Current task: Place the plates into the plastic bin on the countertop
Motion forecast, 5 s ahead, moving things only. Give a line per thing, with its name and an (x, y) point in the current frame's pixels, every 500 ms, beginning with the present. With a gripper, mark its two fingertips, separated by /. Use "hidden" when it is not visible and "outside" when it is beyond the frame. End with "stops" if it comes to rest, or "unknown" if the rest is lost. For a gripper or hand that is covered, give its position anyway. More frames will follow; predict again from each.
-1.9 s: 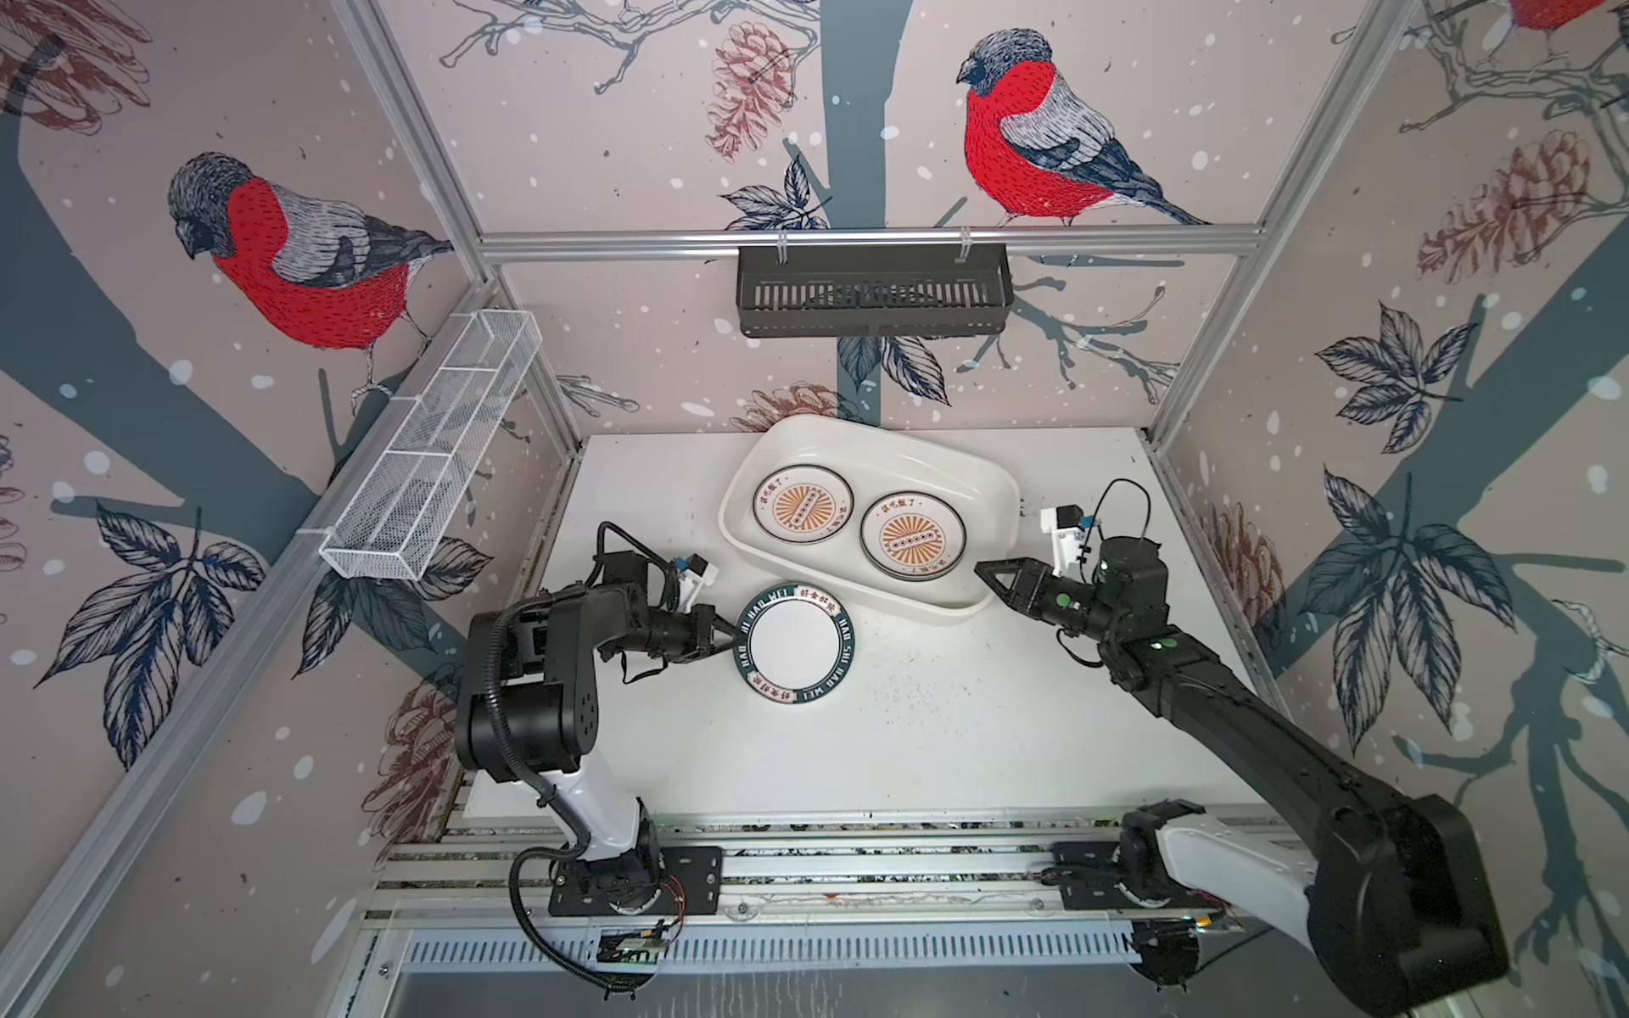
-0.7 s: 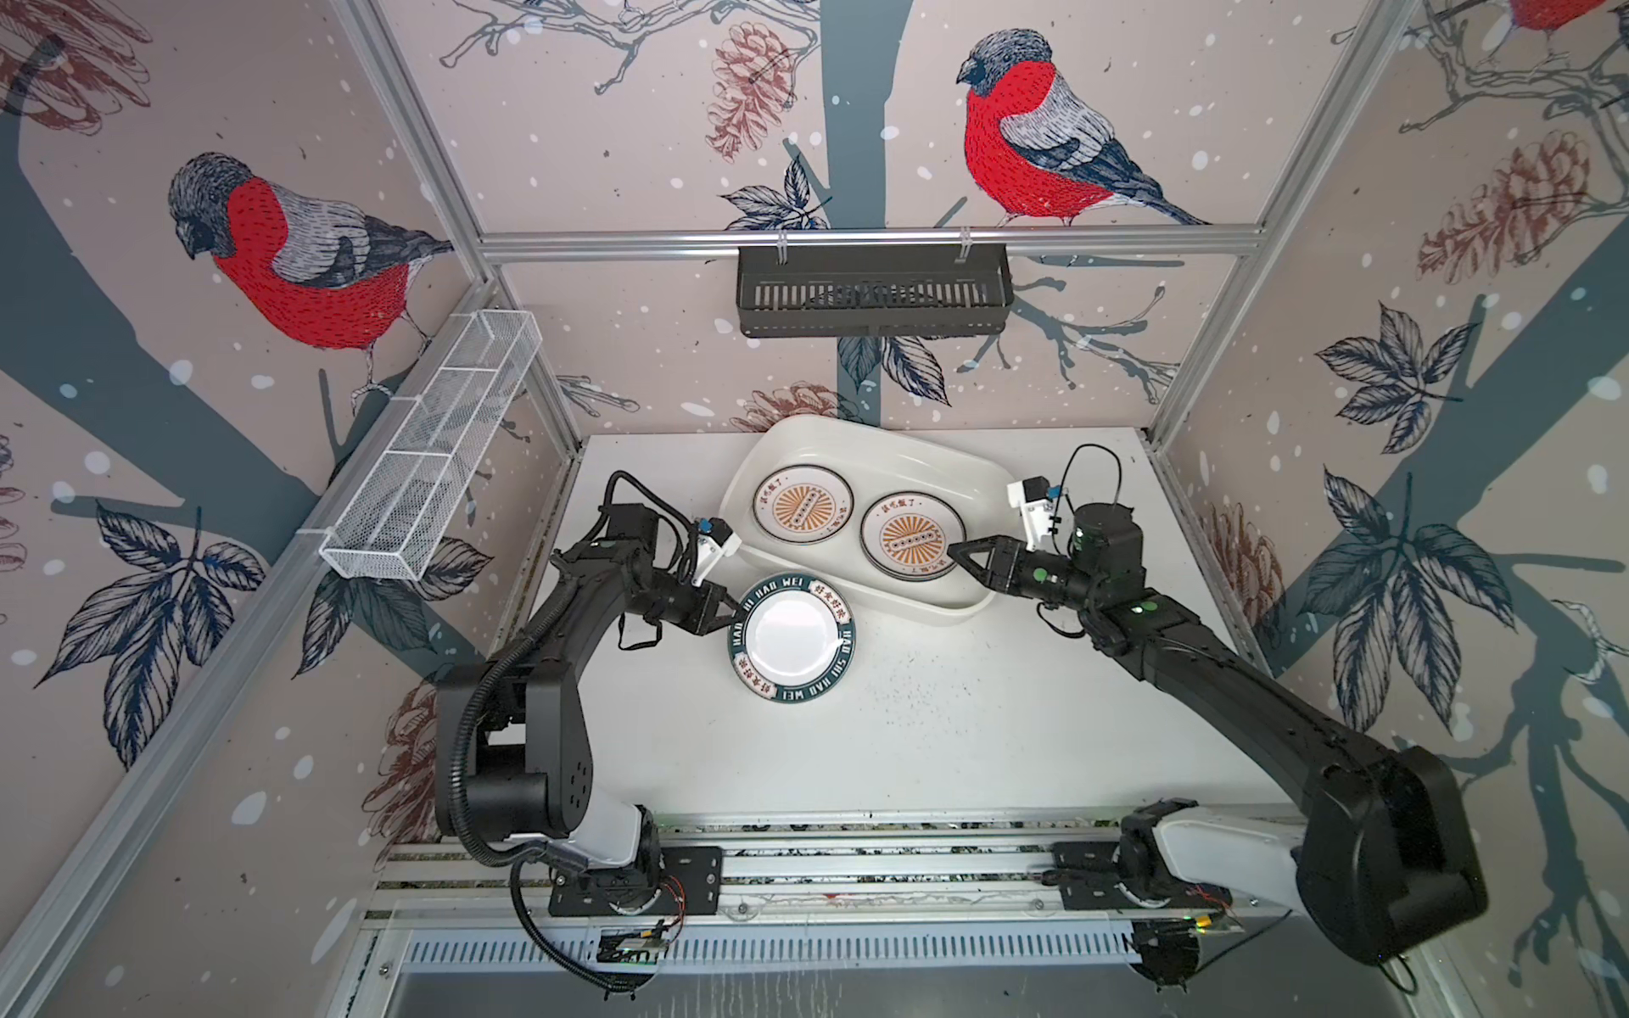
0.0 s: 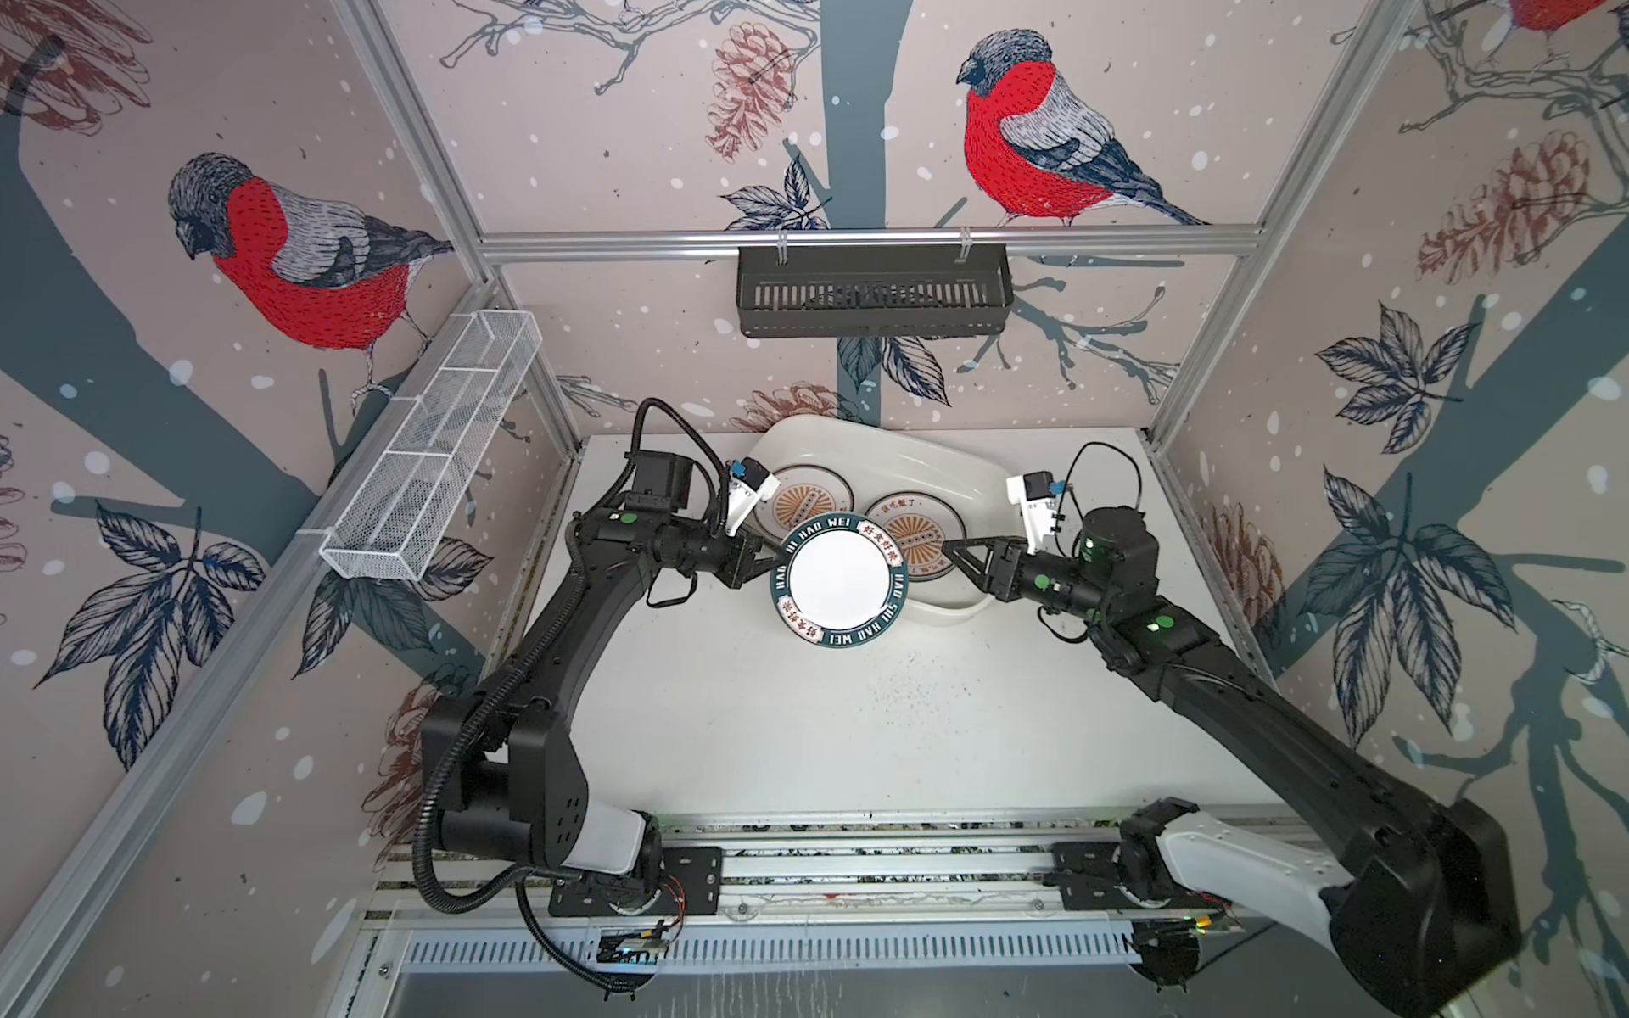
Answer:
green-rimmed white plate: (837, 580) (853, 550) (865, 547) (869, 551) (886, 537) (908, 515) (922, 508) (924, 522) stops
robot's left gripper: (786, 556)/(788, 557) (798, 531)/(800, 532) (811, 526)/(813, 527) (815, 530)/(817, 531) (807, 526)/(825, 539) (791, 506)/(817, 522) stops
robot's right gripper: (944, 548)/(954, 547) (959, 559)/(972, 559) (923, 559)/(935, 558) (920, 556)/(924, 556) (925, 553)/(926, 553) (960, 523)/(961, 523) (963, 508)/(964, 509) (964, 518)/(965, 519) stops

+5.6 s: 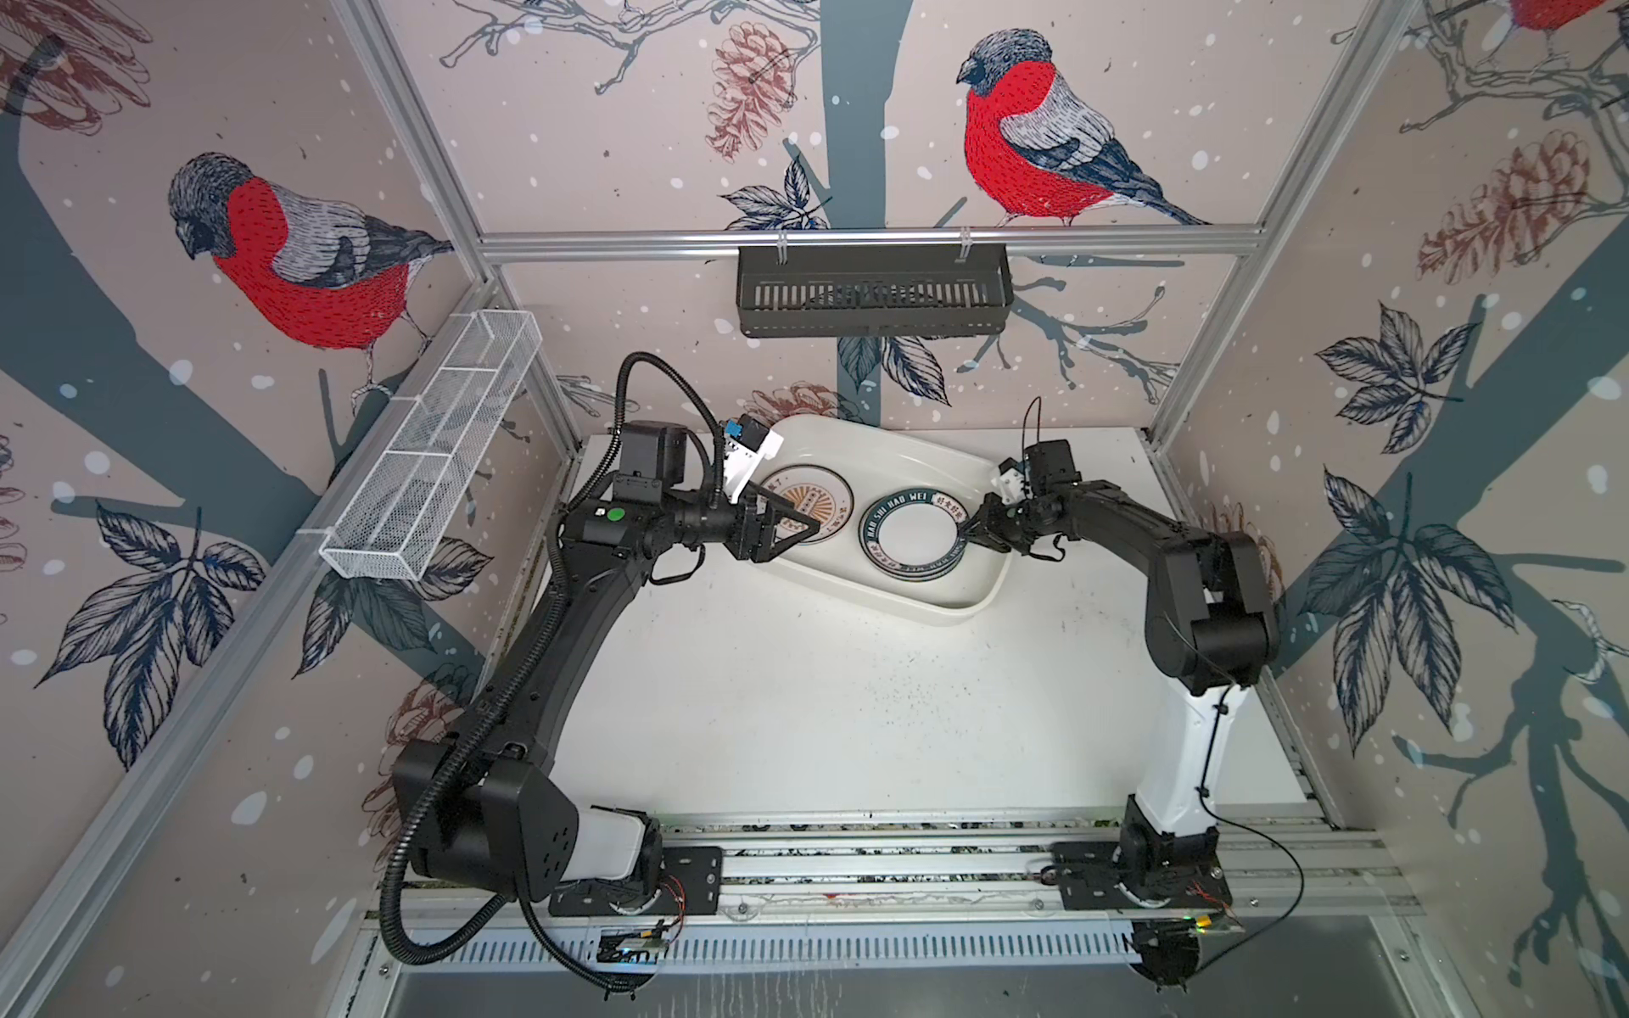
robot's left gripper: (793, 506)/(817, 526) (794, 507)/(817, 526) (796, 512)/(819, 530) (797, 513)/(819, 531) (796, 509)/(819, 529) (763, 505)/(797, 526) (664, 520)/(722, 523) (640, 579)/(700, 575) (617, 592)/(679, 584) stops
robot's right gripper: (962, 530)/(966, 533) (961, 528)/(967, 532) (960, 529)/(967, 533) (959, 530)/(966, 534) (960, 523)/(968, 527) (962, 490)/(975, 495) (1049, 489)/(1072, 498) (1139, 518)/(1182, 550) (1152, 584)/(1204, 619) (1132, 576)/(1194, 598) (1082, 572)/(1142, 583)

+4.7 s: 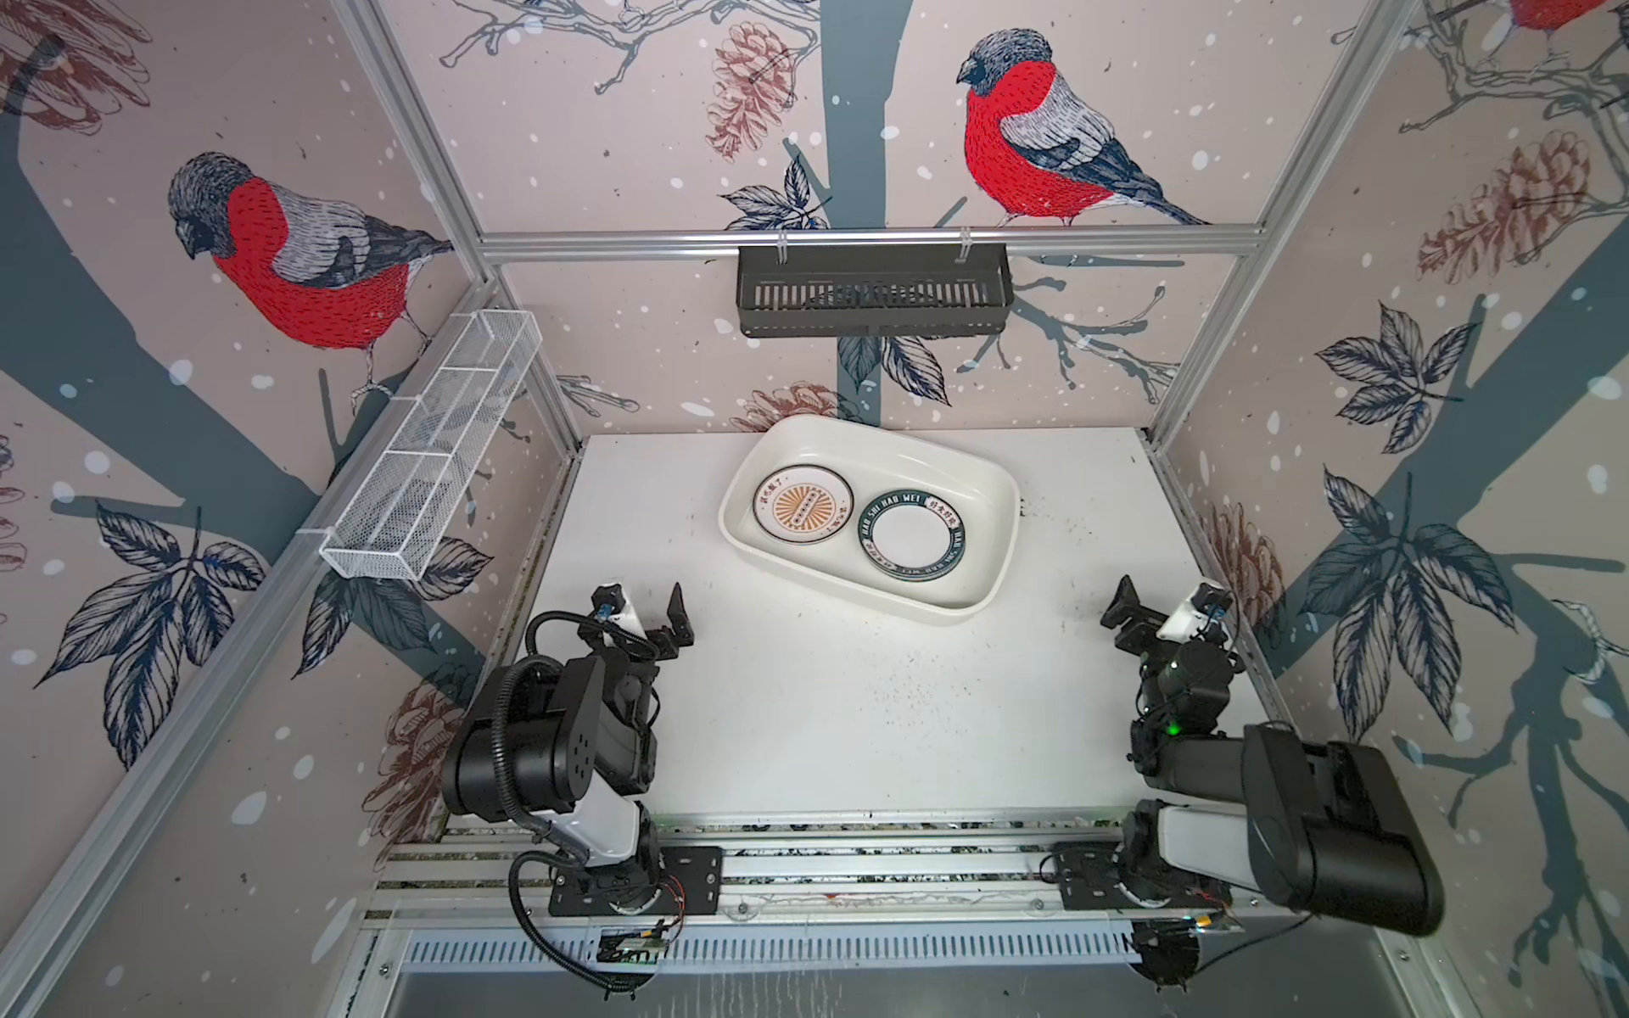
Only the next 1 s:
robot's right gripper: (1124, 578)/(1185, 599) (1077, 555)/(1138, 563) (1074, 561)/(1135, 569)

